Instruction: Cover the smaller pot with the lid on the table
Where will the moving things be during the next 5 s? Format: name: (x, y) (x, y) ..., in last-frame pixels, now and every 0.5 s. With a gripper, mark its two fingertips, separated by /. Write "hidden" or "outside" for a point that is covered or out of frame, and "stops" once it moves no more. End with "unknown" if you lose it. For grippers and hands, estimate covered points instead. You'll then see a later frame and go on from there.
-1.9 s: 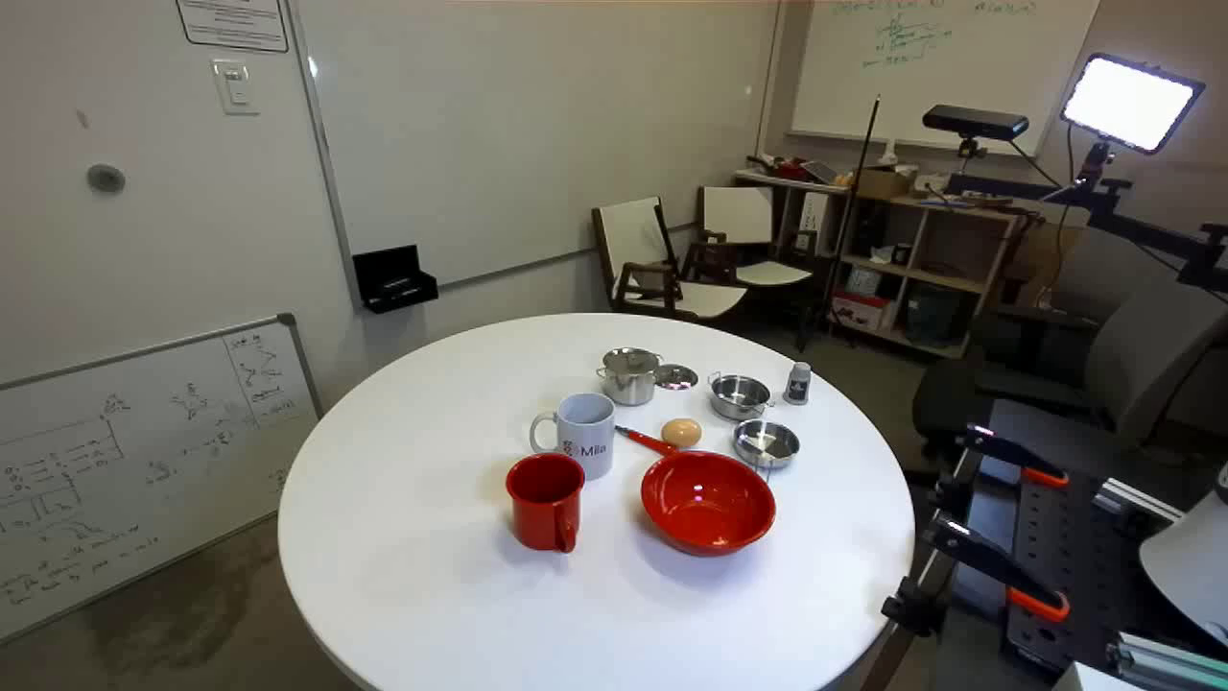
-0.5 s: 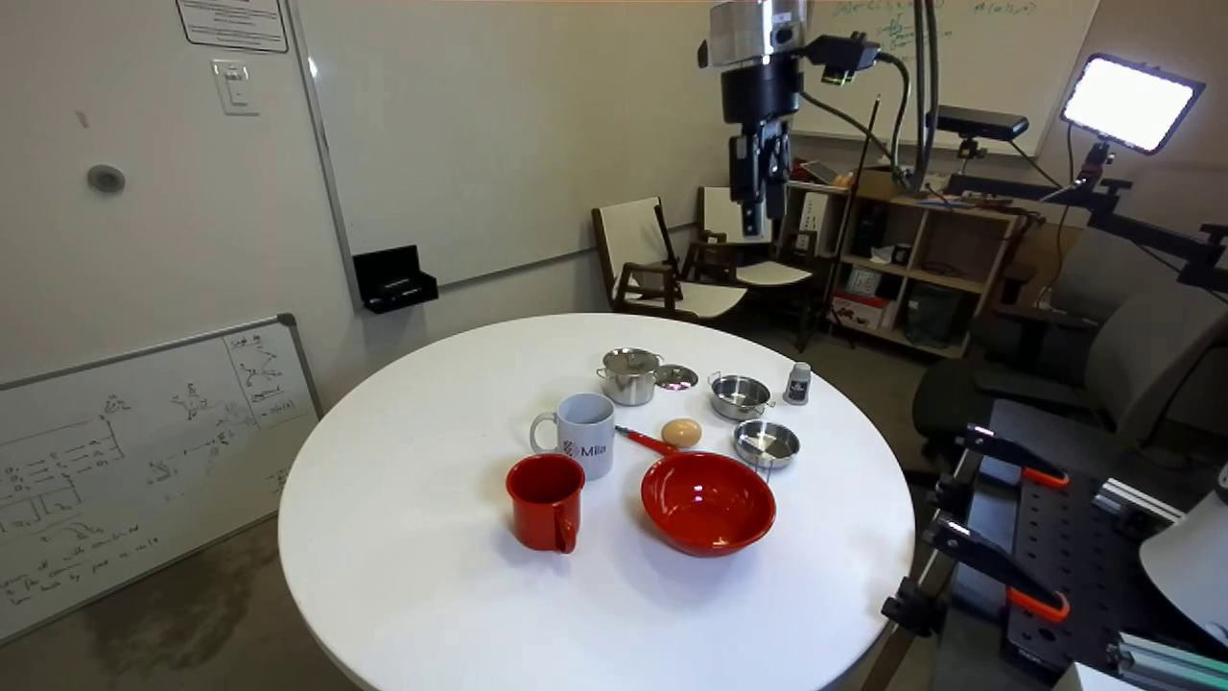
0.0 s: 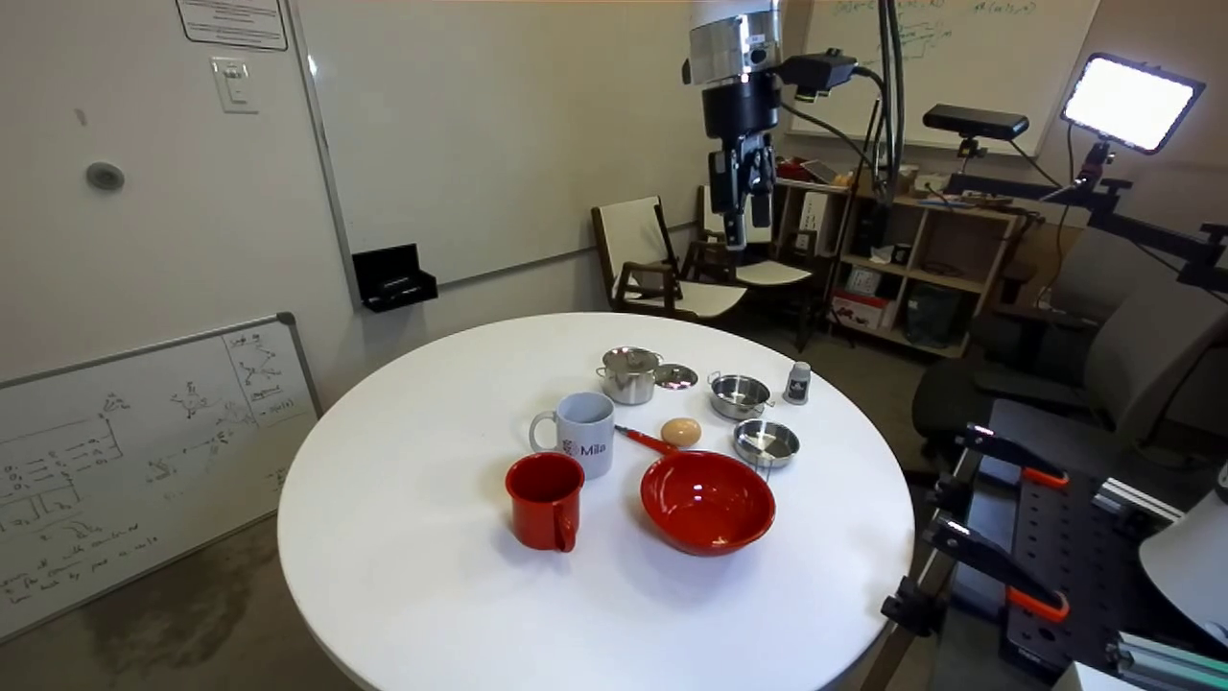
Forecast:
gripper: (760, 226)/(736, 249) (753, 250)/(728, 274) (760, 290)/(735, 314) (757, 306)/(725, 326) (727, 305)/(689, 323) (740, 310)/(701, 327) (768, 320)/(730, 335) (731, 312)/(697, 327) (725, 311)/(692, 326) (717, 319)/(683, 333) (708, 332)/(674, 346)

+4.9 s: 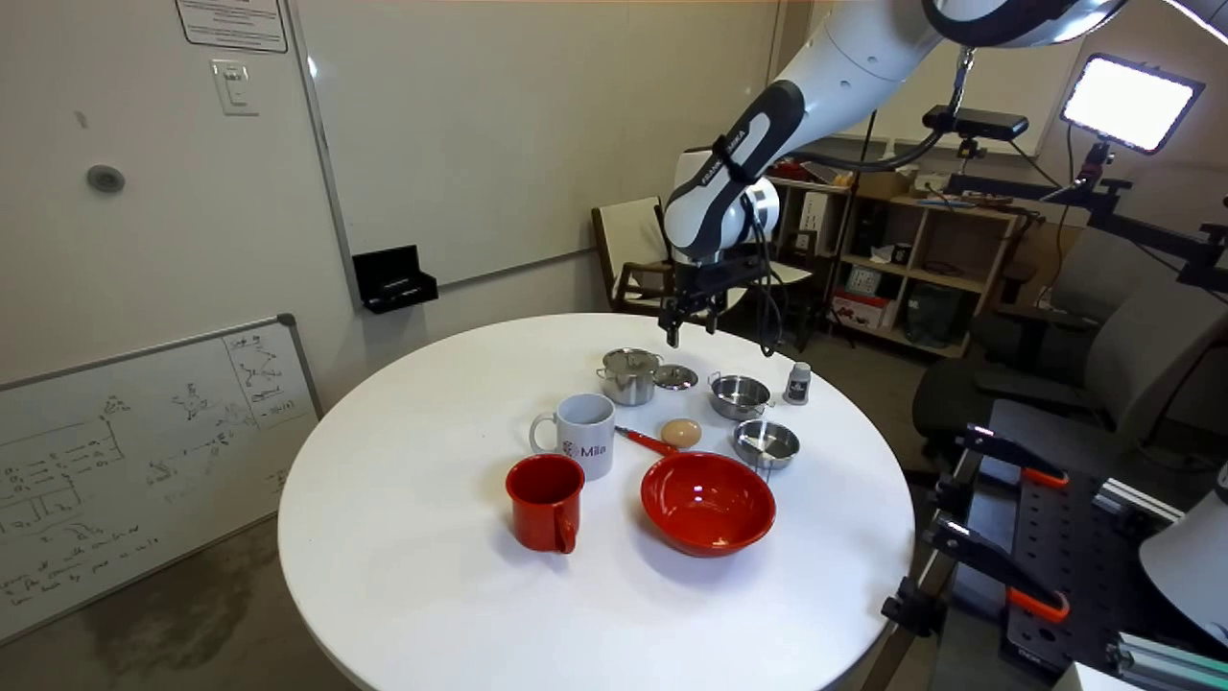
small round steel lid: (673, 378) (673, 378) (673, 378) (673, 378) (673, 378) (673, 378) (673, 378) (674, 376) (676, 368) (678, 345) (689, 332)
gripper: (709, 331)/(675, 345) (702, 340)/(667, 354) (696, 348)/(661, 361) (693, 353)/(657, 365) (696, 357)/(659, 368) (689, 360)/(663, 368) (681, 368)/(671, 370) (679, 369)/(671, 371) (684, 363)/(676, 365) (680, 336)/(672, 339) (691, 317)/(683, 320)

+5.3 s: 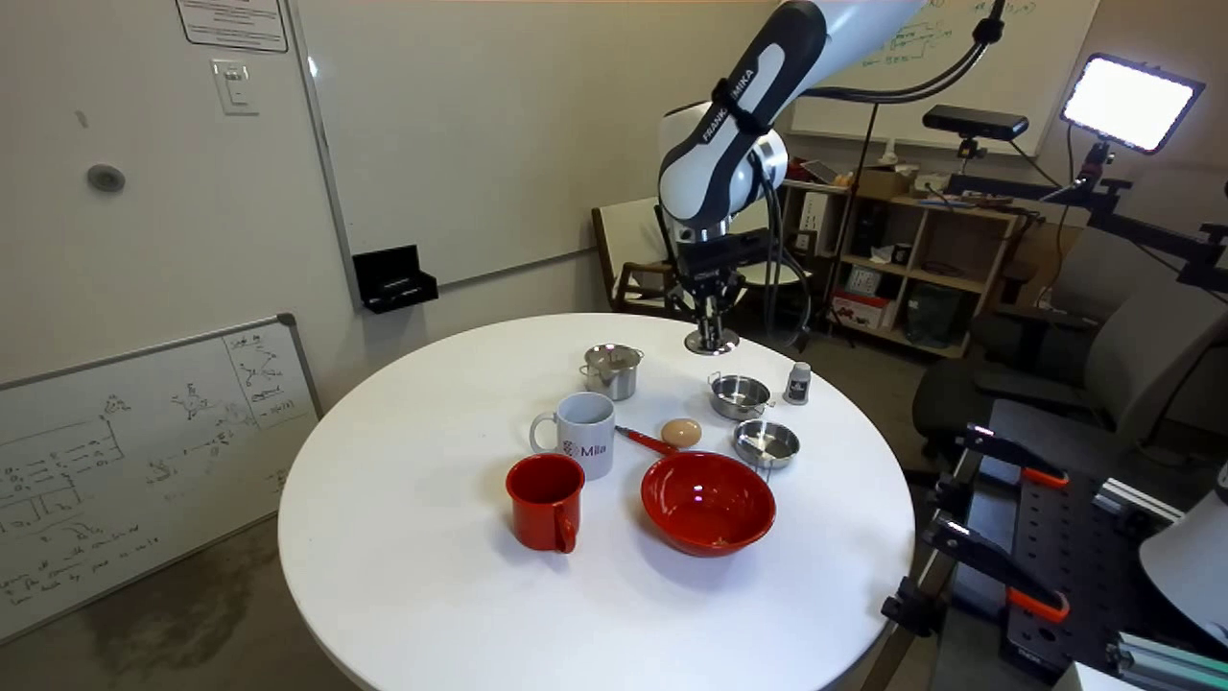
small round steel lid: (712, 342) (723, 351) (739, 361) (749, 371) (746, 378) stops
gripper: (717, 331)/(708, 334) (729, 340)/(720, 343) (742, 346)/(732, 349) (755, 365)/(744, 367) (751, 377)/(741, 378) stops

